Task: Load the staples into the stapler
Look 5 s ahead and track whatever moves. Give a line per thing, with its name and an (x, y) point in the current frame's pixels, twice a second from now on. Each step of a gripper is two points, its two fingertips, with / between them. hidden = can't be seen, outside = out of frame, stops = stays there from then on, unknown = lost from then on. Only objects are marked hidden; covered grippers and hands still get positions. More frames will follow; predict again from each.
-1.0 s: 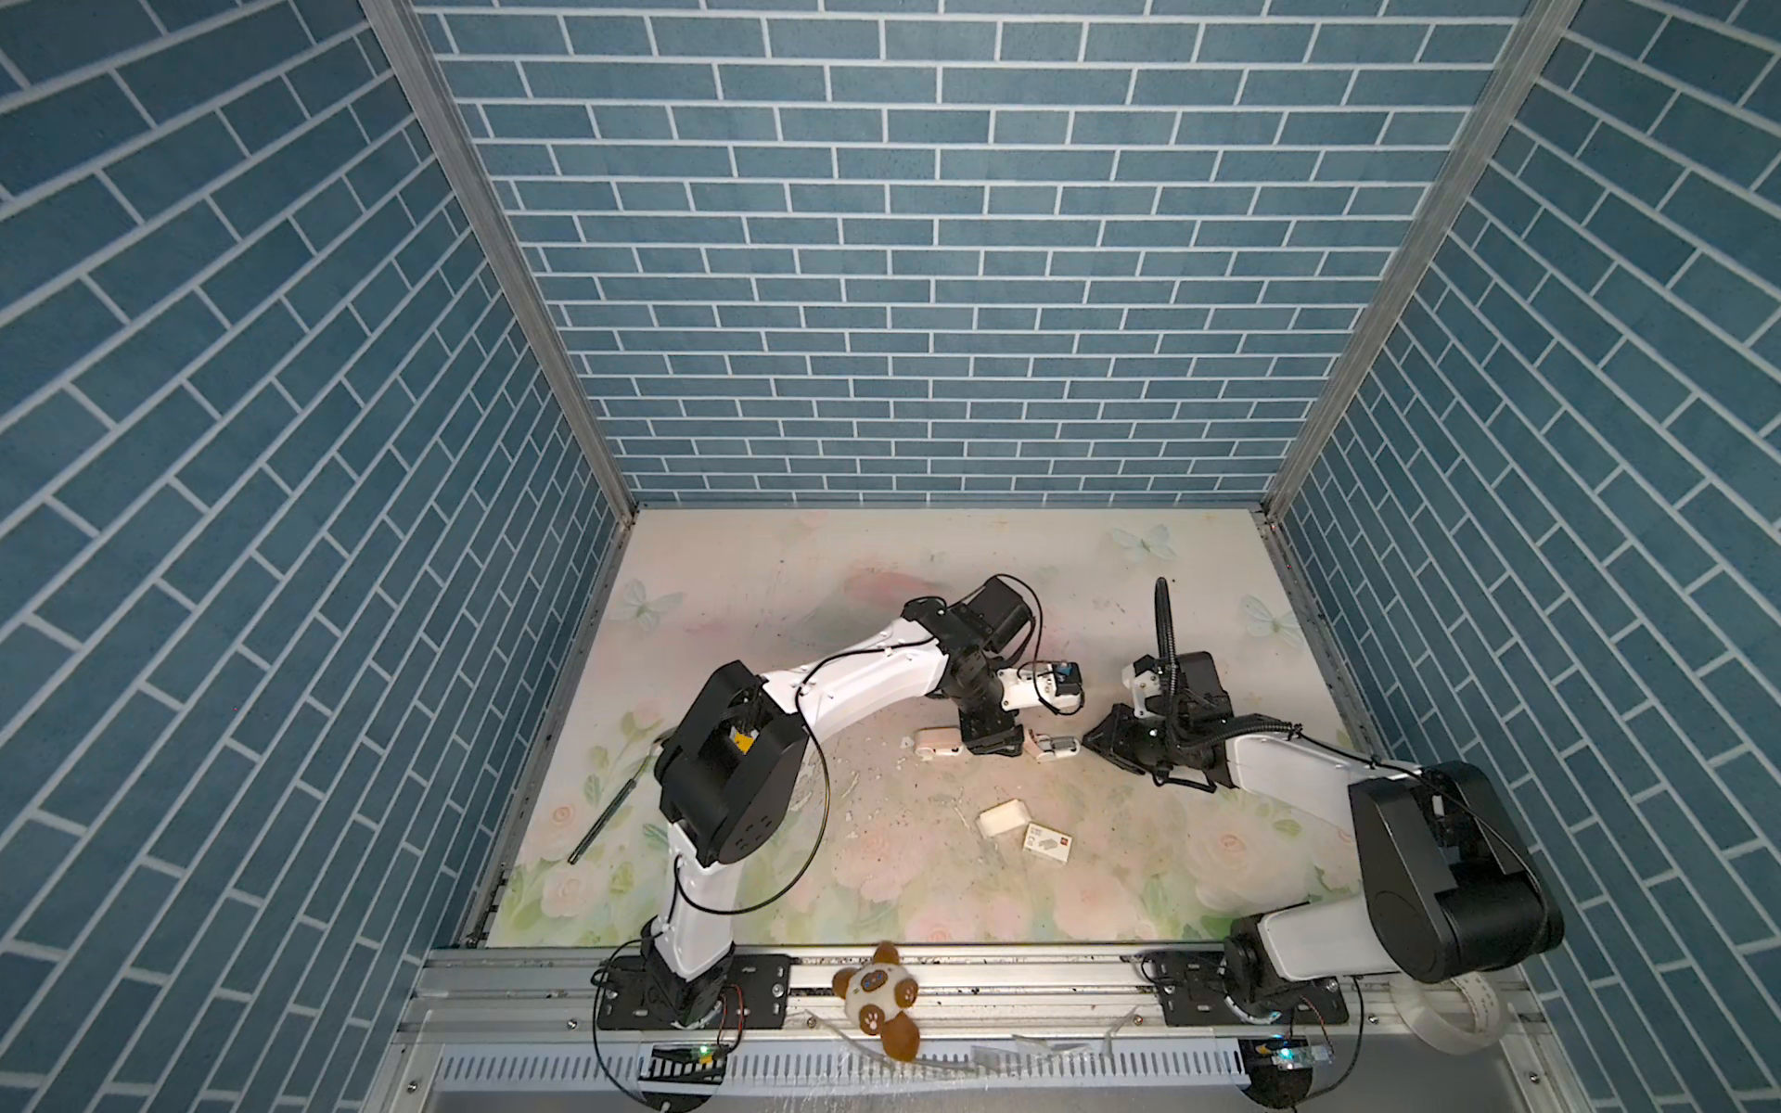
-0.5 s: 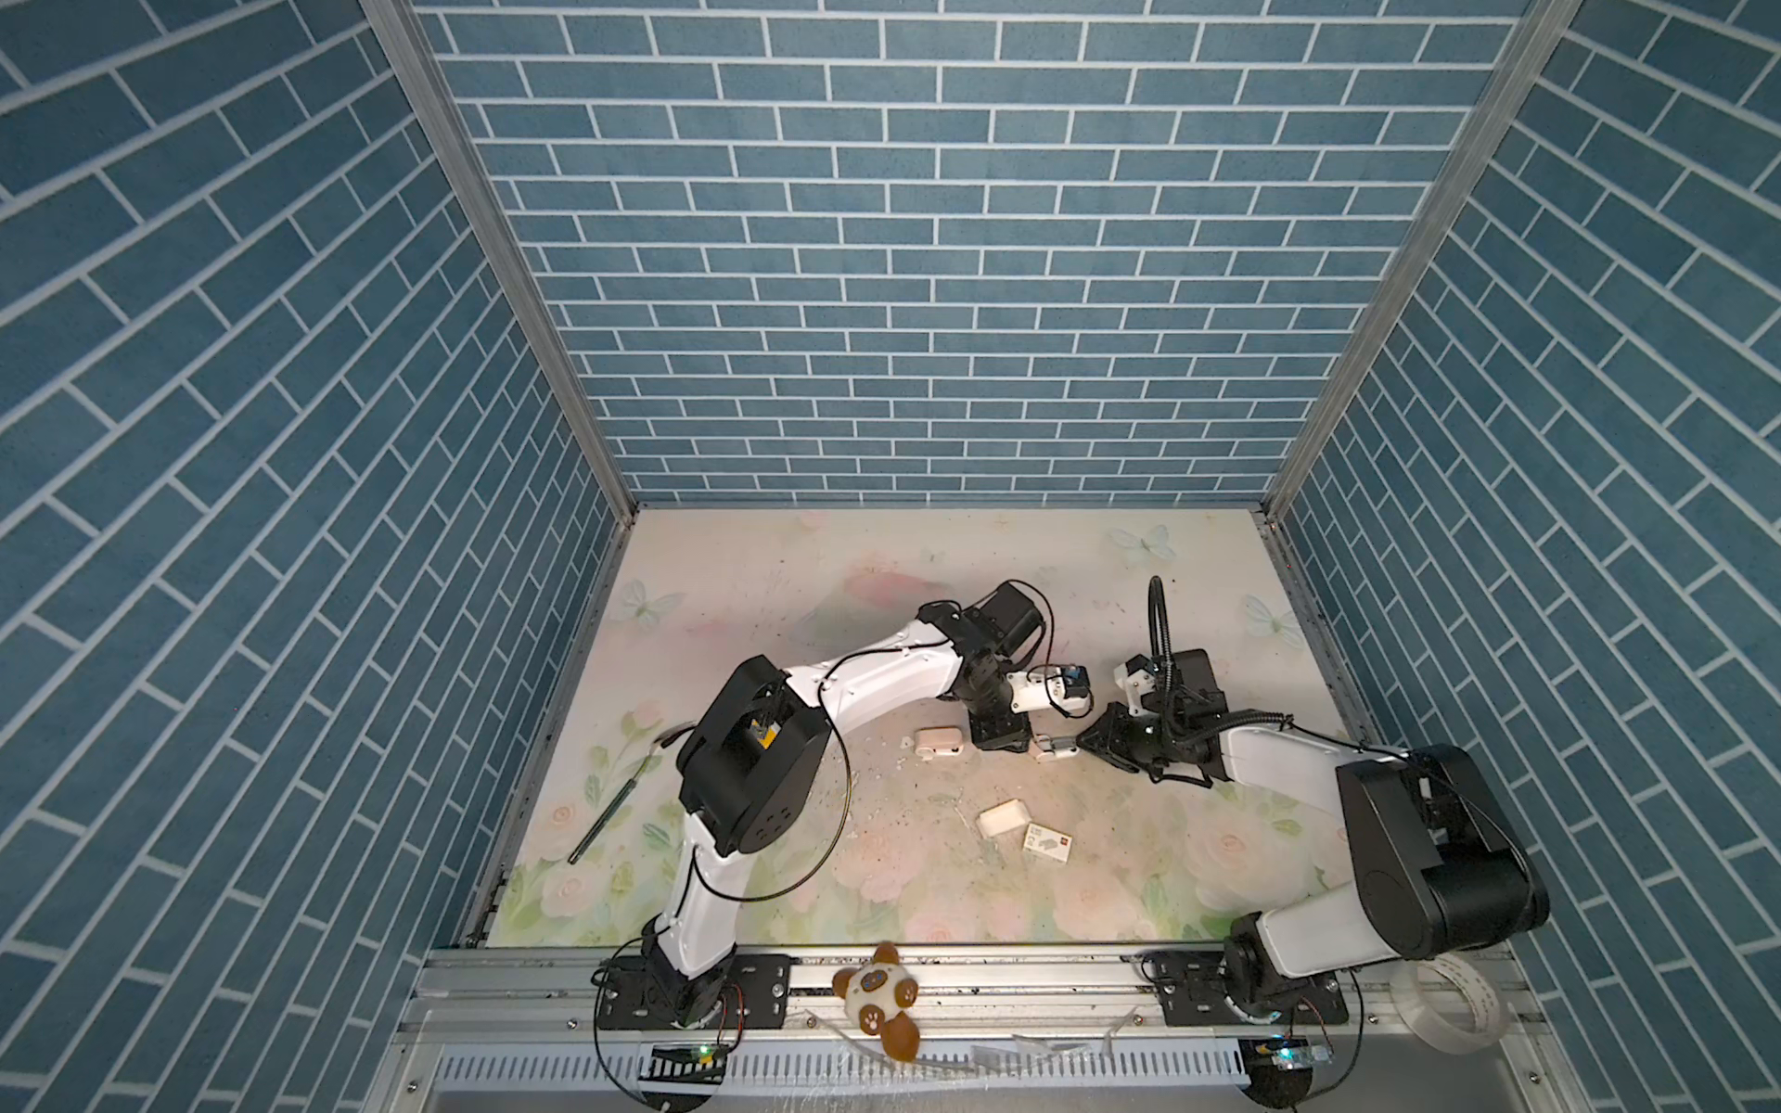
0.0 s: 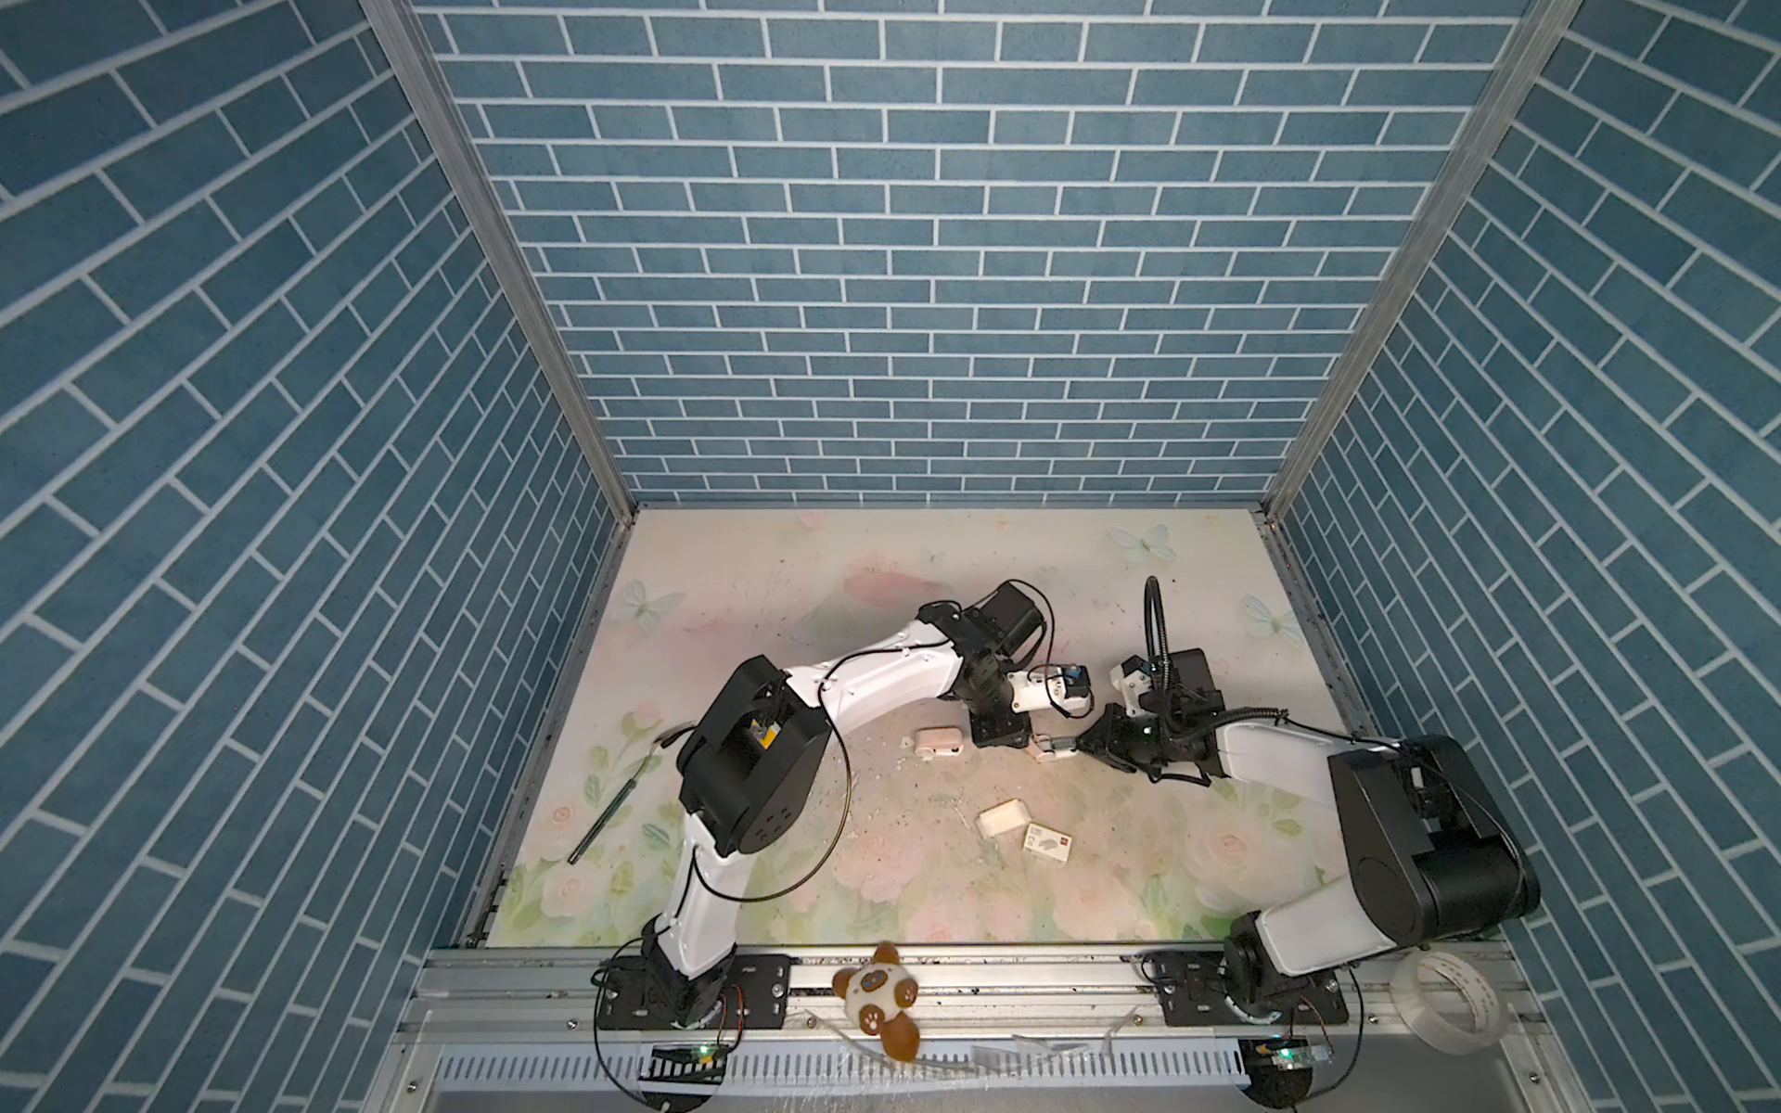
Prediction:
robot's left gripper: (1020, 724)/(1023, 747) (1024, 725)/(1028, 748) (1026, 728)/(1029, 747) (1025, 722)/(1029, 749) (1025, 727)/(1027, 744) (1028, 726)/(1029, 742) (1056, 725)/(1057, 741) (1061, 730)/(1062, 746) stops
robot's right gripper: (1076, 743)/(1080, 745) (1075, 745)/(1078, 747) (1073, 744)/(1076, 745) (1072, 744)/(1074, 745) (1070, 744)/(1072, 745) (1067, 744)/(1068, 744) (1059, 736)/(1060, 736) (1069, 735)/(1069, 736) (1129, 743)/(1129, 744) (1179, 751)/(1180, 752) (1198, 757)/(1198, 757)

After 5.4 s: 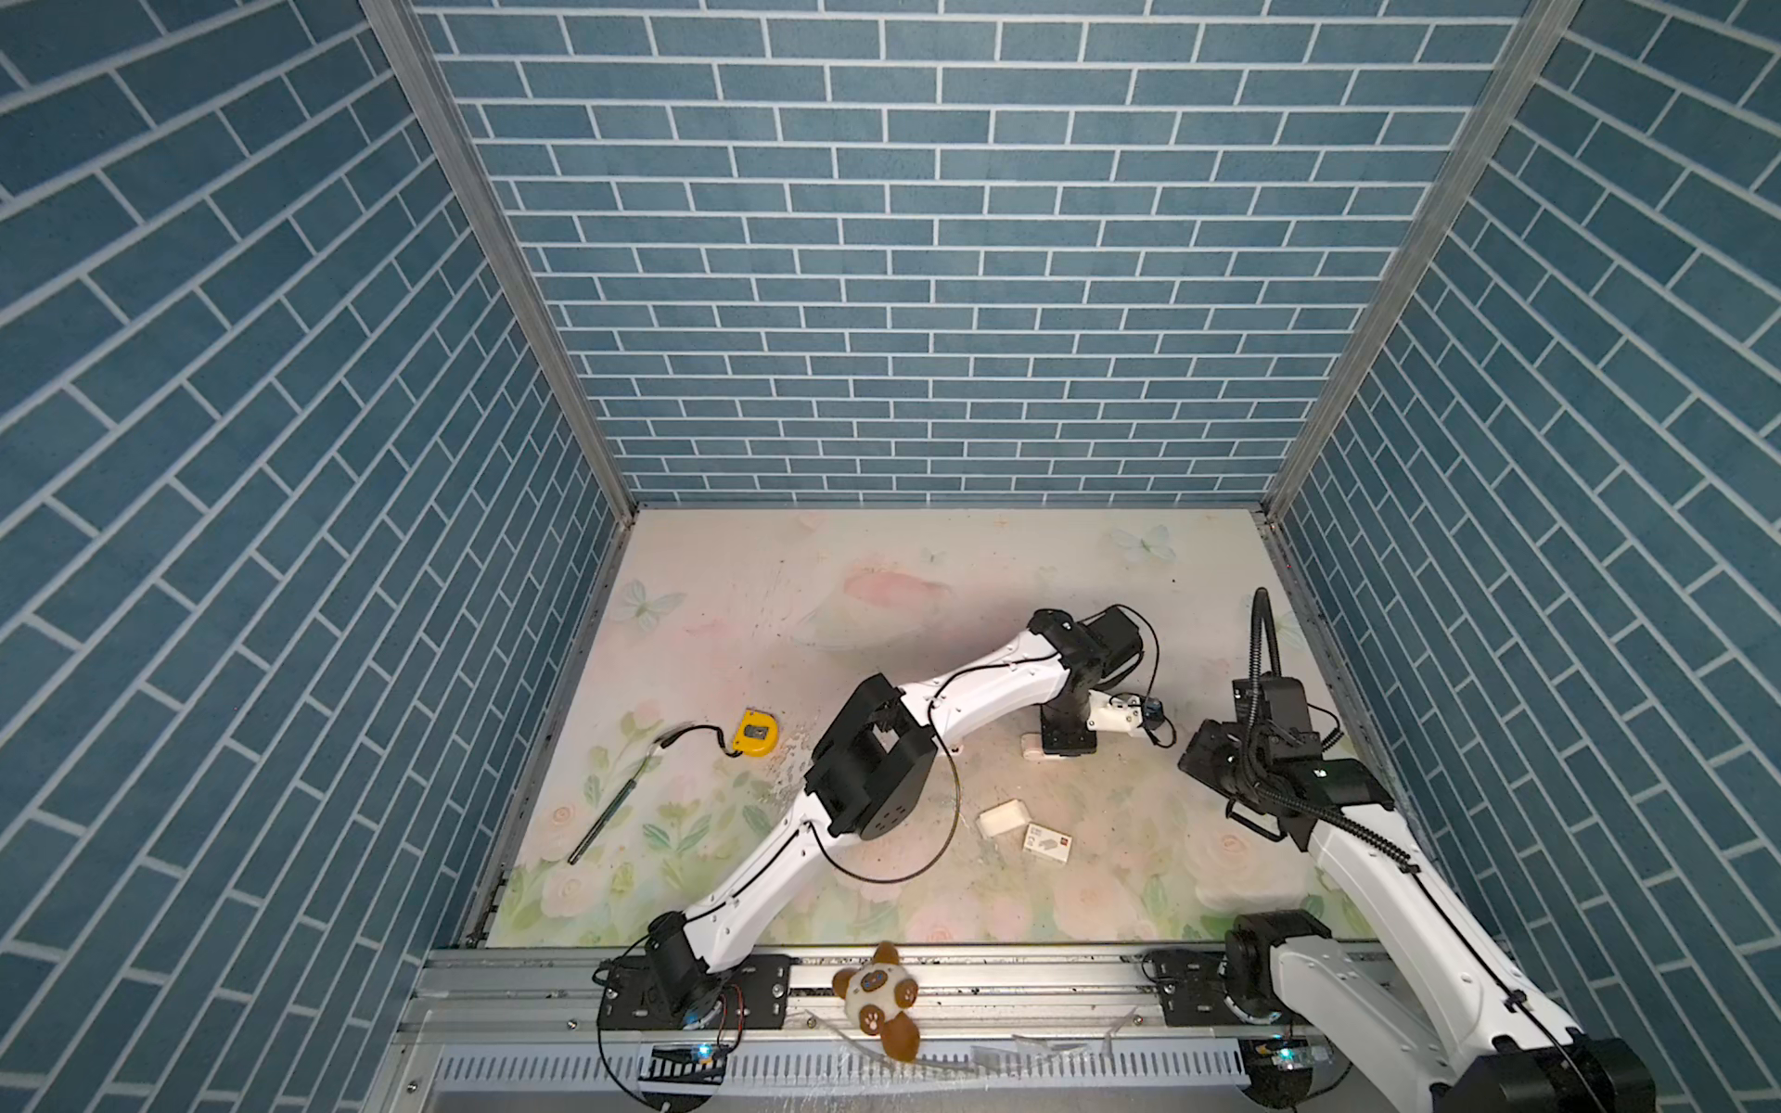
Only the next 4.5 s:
robot's left gripper: (1069, 743)/(1069, 758) (1069, 741)/(1070, 757) (1056, 742)/(1056, 764) (1046, 738)/(1048, 782) (1027, 674)/(1037, 734) (855, 601)/(901, 658) (721, 675)/(786, 697) (686, 669)/(753, 671) (692, 667)/(758, 669) (707, 648)/(772, 655)
robot's right gripper: (1199, 755)/(1200, 755) (1200, 752)/(1201, 753) (1201, 752)/(1203, 753) (1196, 747)/(1204, 752) (1179, 704)/(1211, 718) (1163, 640)/(1231, 654) (1199, 674)/(1268, 691) (1202, 661)/(1270, 676) (1195, 645)/(1261, 658) (1191, 650)/(1257, 662)

